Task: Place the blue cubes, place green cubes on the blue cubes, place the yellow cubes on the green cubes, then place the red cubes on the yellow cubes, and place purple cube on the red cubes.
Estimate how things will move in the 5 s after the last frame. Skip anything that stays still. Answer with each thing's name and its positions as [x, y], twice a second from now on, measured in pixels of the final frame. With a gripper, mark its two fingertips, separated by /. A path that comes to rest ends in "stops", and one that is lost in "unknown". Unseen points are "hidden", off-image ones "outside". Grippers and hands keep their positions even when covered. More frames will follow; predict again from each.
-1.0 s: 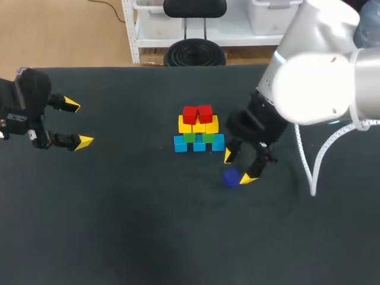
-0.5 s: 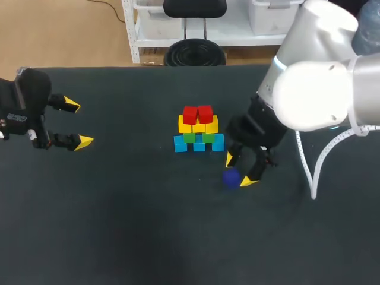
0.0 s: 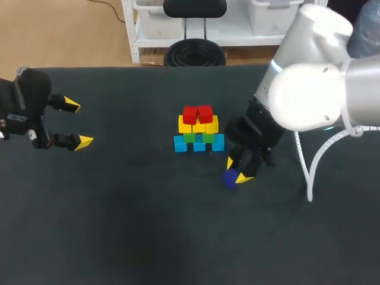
purple cube: [231, 178] [227, 164] [224, 146] [222, 125] [218, 107] [210, 105] [201, 102] [200, 102] stops
robot's right gripper: [238, 182]/[230, 171] [234, 172]/[228, 163] [235, 149]/[231, 139] [237, 122]/[235, 113] [222, 113]/[221, 103] [213, 107]/[212, 97] [206, 107]/[206, 98] [204, 108]/[203, 99] stops

